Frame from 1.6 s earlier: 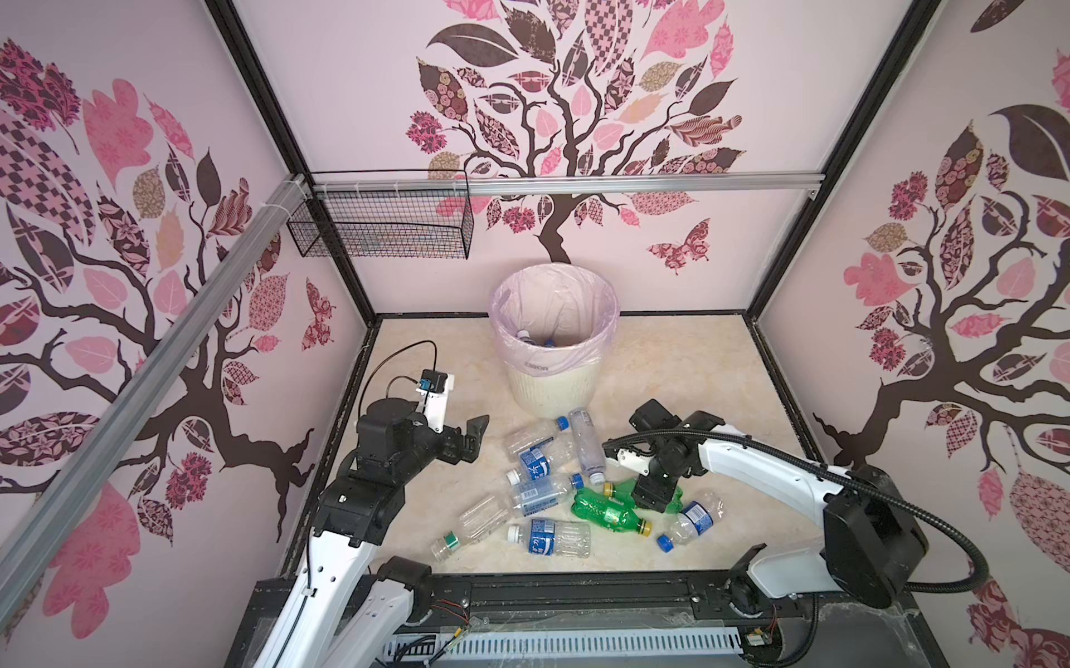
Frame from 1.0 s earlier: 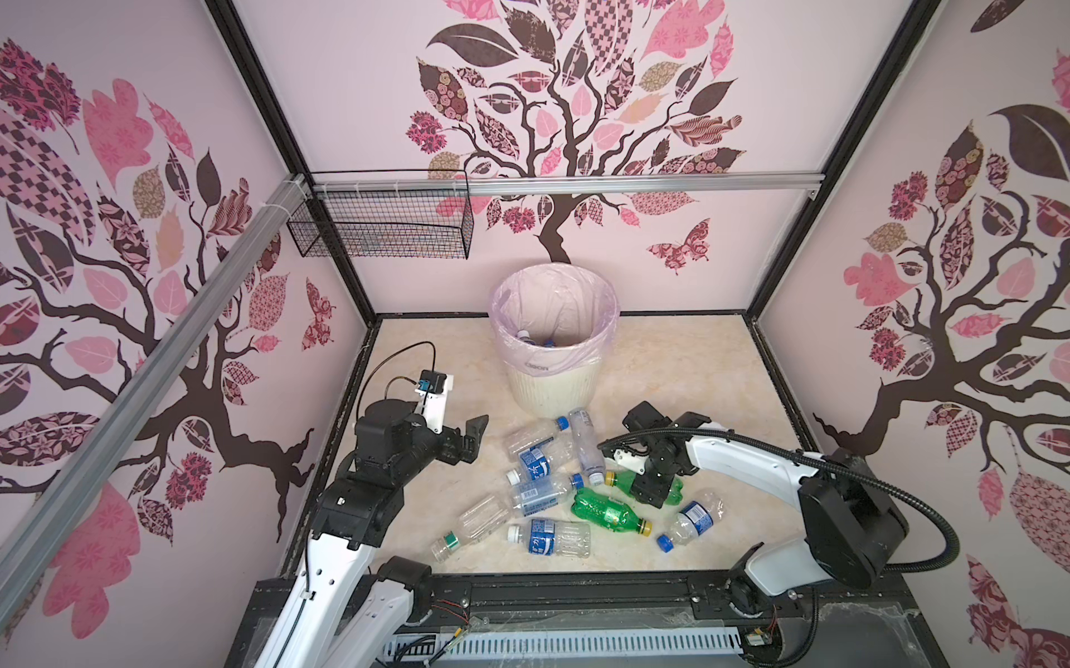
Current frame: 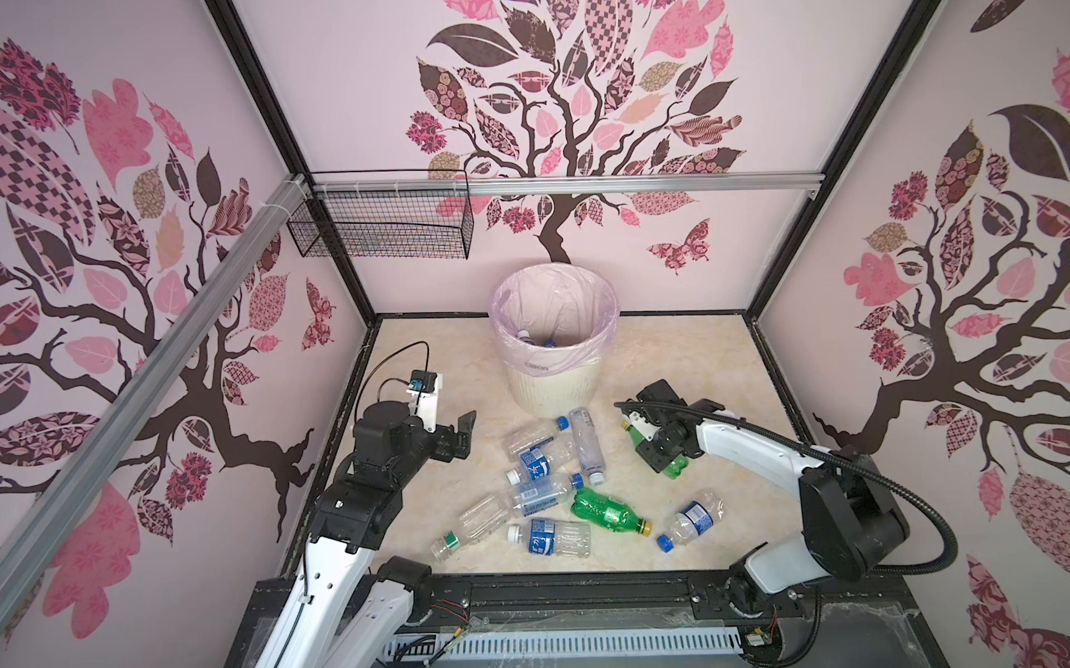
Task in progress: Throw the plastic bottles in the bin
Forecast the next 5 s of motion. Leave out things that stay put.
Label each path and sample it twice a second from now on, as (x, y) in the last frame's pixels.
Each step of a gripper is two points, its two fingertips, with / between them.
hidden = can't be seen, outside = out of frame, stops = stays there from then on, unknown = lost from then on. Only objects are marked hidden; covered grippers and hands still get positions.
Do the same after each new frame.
green bottle with yellow cap: (657, 449) (669, 423) (681, 396) (683, 384) (657, 337) (578, 317) (544, 337) (553, 336) stops
robot's right gripper: (646, 459)/(663, 443) (649, 412)/(672, 402) (658, 399)/(680, 386) (672, 405)/(693, 389) (636, 349)/(656, 335) (591, 318)/(623, 302) (660, 380)/(702, 373) (676, 434)/(722, 439) (686, 474)/(727, 485) (688, 497)/(724, 511) (674, 518)/(704, 534)

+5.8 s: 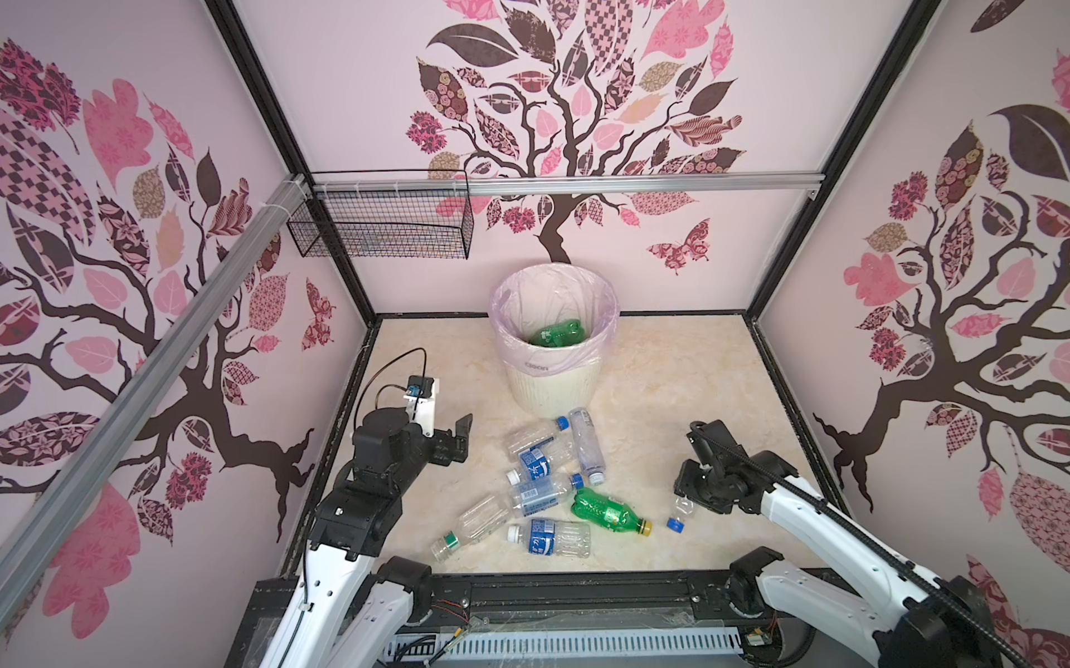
round clear bottle with blue label and cap: (689, 494) (679, 435) (680, 404) (693, 373) (629, 331) (550, 314) stops
robot's left gripper: (423, 407)/(471, 417) (423, 407)/(471, 417) (422, 410)/(470, 417) (419, 411)/(467, 417) (417, 420)/(465, 425) (415, 411)/(463, 420) (453, 429)/(490, 459) (470, 459)/(496, 496) (481, 474)/(502, 511) (482, 482)/(501, 517) (483, 493)/(498, 520)
robot's right gripper: (676, 485)/(698, 495) (662, 426)/(681, 428) (664, 400)/(680, 394) (687, 389)/(706, 382) (599, 271)/(621, 264) (599, 316)/(635, 305) (636, 396)/(674, 387) (642, 412)/(677, 405) (645, 409)/(680, 402) (651, 406)/(688, 400) (656, 403)/(694, 398)

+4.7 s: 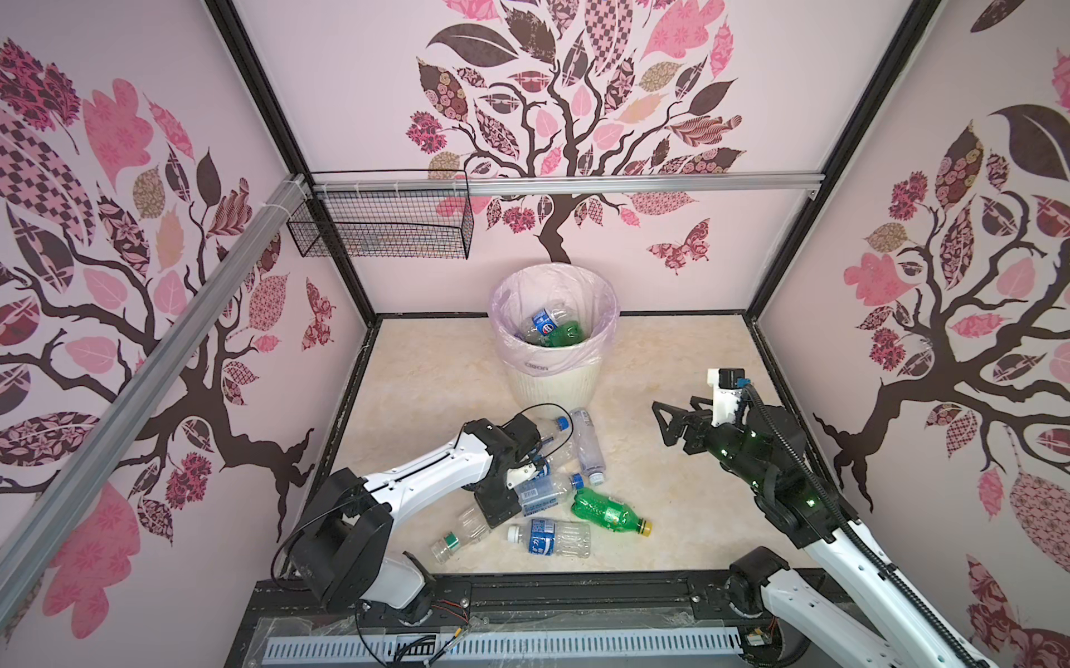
clear bottle with green neck band: (473, 524) (470, 519) (470, 504) (455, 469) (440, 434) (420, 434) (489, 318) (534, 297) (547, 320) stops
robot's left gripper: (482, 487)/(500, 520) (485, 494)/(497, 516) (485, 477)/(498, 499) (467, 443)/(486, 463) (449, 411)/(476, 426) (419, 407)/(450, 419) (440, 353)/(472, 366) (531, 252)/(573, 268) (461, 292)/(514, 313) (422, 376)/(474, 390) (414, 408)/(466, 418)
robot's right gripper: (654, 404)/(691, 399) (657, 402)/(696, 398) (658, 403)/(697, 401) (660, 403)/(699, 402) (663, 408)/(703, 407) (663, 413)/(704, 412) (665, 413)/(706, 412) (671, 416)/(712, 415) (660, 421)/(700, 419) (646, 425)/(683, 421) (619, 436)/(650, 429)

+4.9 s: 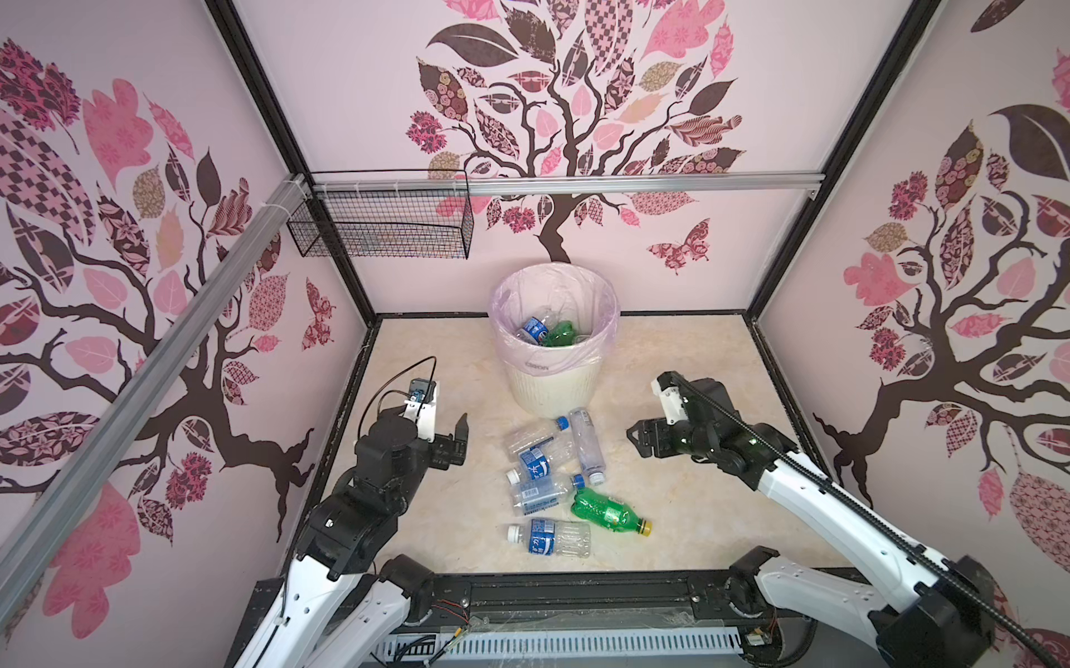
clear bottle with white cap: (587, 444) (587, 444) (587, 444) (590, 442) (593, 440) (611, 435) (644, 420) (670, 399) (688, 397) (643, 331) (555, 307)
robot's right gripper: (627, 434)/(658, 429) (605, 439)/(630, 434) (587, 447)/(609, 442) (576, 444)/(597, 440) (579, 445)/(599, 441) (598, 443)/(614, 440) (635, 416)/(653, 416) (656, 394)/(674, 393) (676, 393)/(695, 391) (648, 343)/(664, 338) (567, 305)/(596, 296)

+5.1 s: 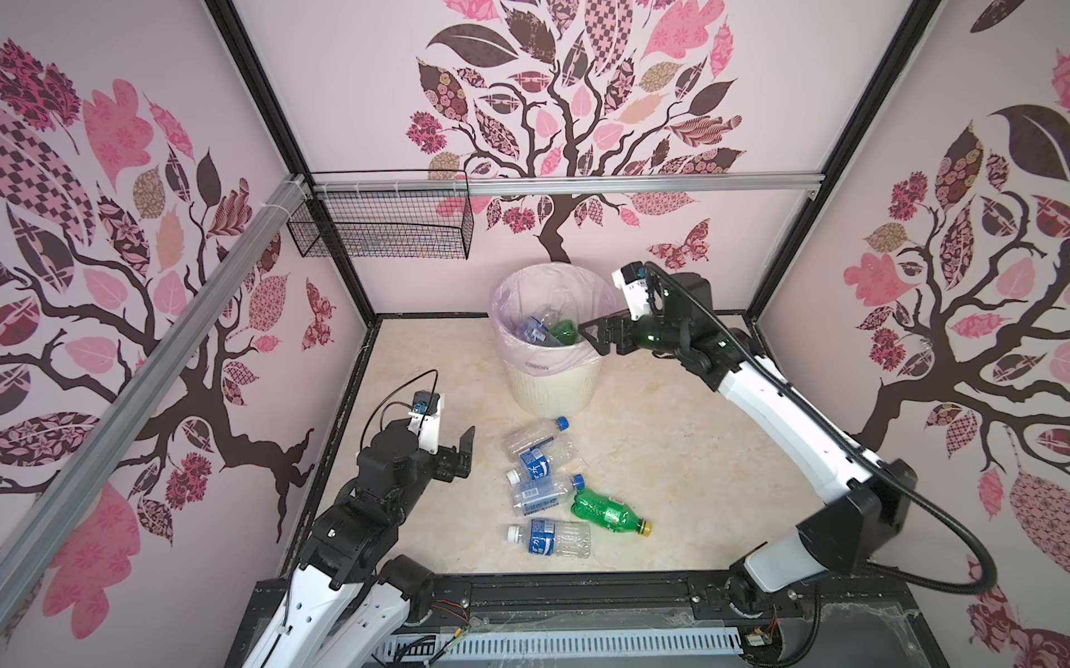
clear bottle with blue cap: (535, 436) (535, 436) (535, 436) (535, 436) (535, 436) (534, 435) (531, 432) (509, 439) (499, 448) stops
robot's left gripper: (424, 417)/(474, 429) (446, 420)/(491, 439) (476, 428)/(512, 452) (494, 430)/(522, 451) (513, 423)/(537, 444) (512, 423)/(533, 441) (514, 426)/(531, 439) (493, 431)/(512, 443) (483, 433)/(509, 445) (485, 438)/(511, 449) (486, 443)/(508, 451)
robot's right gripper: (580, 327)/(611, 316) (642, 378)/(680, 366) (646, 415)/(683, 409) stops

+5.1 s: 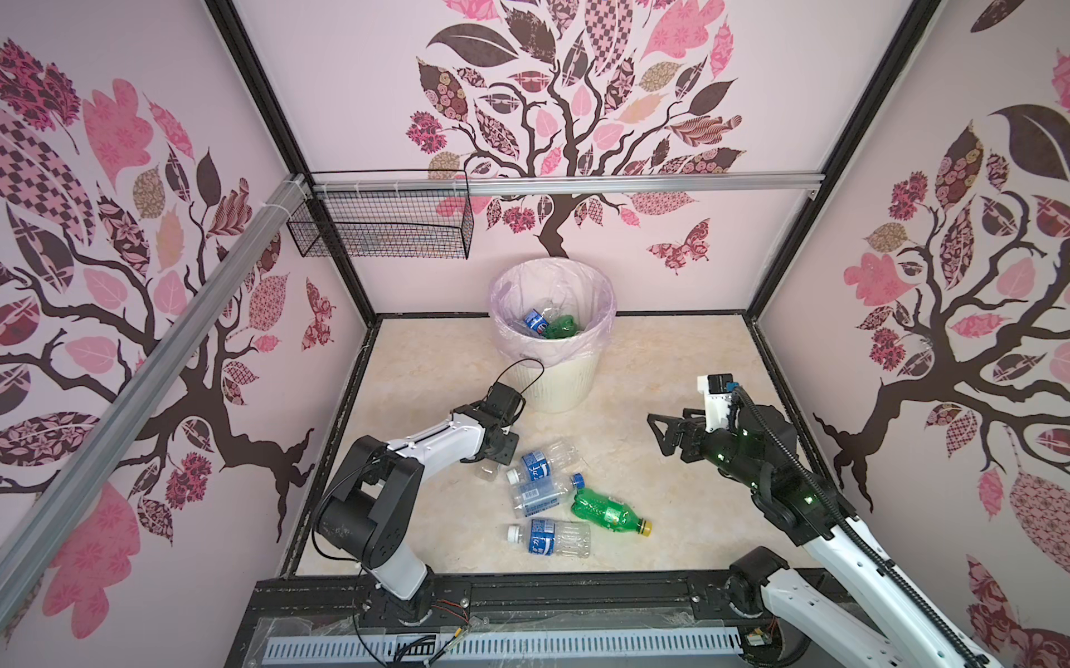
clear bottle with blue cap: (498, 449) (490, 444) (470, 427) (441, 409) (444, 400) (532, 295) (563, 298) (565, 319) stops
robot's left gripper: (486, 443)/(507, 451) (482, 441)/(498, 446) (462, 421)/(482, 426) (423, 408)/(449, 413) (422, 412)/(448, 420) (498, 271)/(529, 280) (484, 288)/(529, 303) (434, 378)/(484, 392) (398, 403)/(445, 399) (405, 403)/(451, 400) (408, 403)/(454, 400)
robot's right gripper: (649, 417)/(683, 412) (649, 417)/(683, 412) (649, 416)/(683, 411) (652, 419)/(689, 416) (651, 422)/(687, 419) (649, 421)/(685, 419) (645, 425)/(681, 421) (612, 446)/(645, 432) (588, 499)/(614, 470) (590, 523)/(610, 492) (594, 521)/(612, 495)

